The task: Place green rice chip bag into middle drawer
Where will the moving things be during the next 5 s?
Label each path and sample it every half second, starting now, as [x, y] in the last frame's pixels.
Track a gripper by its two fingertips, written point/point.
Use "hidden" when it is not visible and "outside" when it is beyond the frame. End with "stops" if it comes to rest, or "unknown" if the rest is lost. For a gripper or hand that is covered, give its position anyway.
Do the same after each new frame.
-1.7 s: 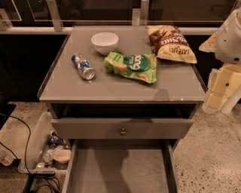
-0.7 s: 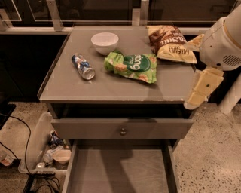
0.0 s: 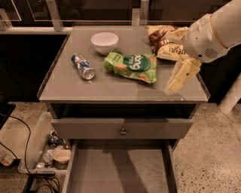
robot gripper: [166, 36]/[167, 93] [159, 37]/[160, 91] [152, 37]/[152, 89] [145, 40]/[144, 87] [142, 44]/[140, 86] [139, 47]/[136, 84] [137, 50]/[133, 80] [135, 54]/[132, 76] [136, 56]/[133, 74] [138, 57]/[134, 73] [140, 57]/[136, 72]

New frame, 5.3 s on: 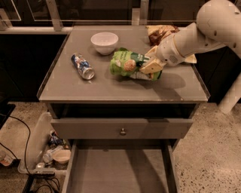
green rice chip bag: [136, 65] [143, 67] [154, 78] [164, 118] [158, 128] [153, 147] [148, 166] [147, 166] [146, 168] [146, 168] [142, 165]
robot gripper: [145, 56]/[140, 70] [154, 58]/[148, 74] [166, 67]/[159, 86] [175, 107]/[169, 126] [170, 119]/[164, 136] [163, 139]/[158, 155] [157, 160]/[152, 174] [157, 161]/[151, 174] [155, 164]/[149, 175] [154, 164]/[148, 174] [151, 162]/[144, 171]

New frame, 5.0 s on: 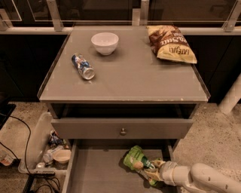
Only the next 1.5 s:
robot gripper: [151, 162]/[144, 171] [148, 160]/[142, 170] [147, 159]/[140, 171] [147, 158]/[139, 173]

